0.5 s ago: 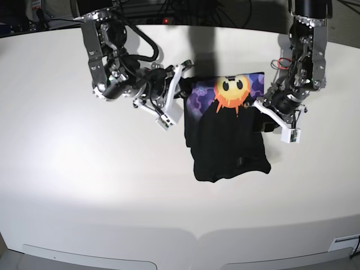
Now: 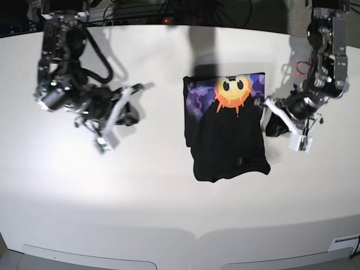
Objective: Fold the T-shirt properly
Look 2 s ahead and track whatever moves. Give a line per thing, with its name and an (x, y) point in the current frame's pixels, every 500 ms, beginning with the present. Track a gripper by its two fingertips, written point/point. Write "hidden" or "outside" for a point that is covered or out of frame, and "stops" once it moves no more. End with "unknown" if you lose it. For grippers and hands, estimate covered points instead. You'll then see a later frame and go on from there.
robot's left gripper: (262, 134)/(262, 134) (261, 70)/(260, 70) (288, 13)/(287, 13) outside (269, 13)/(269, 13)
robot's right gripper: (147, 127)/(147, 128) (79, 70)/(79, 70) outside outside (121, 6)/(120, 6)

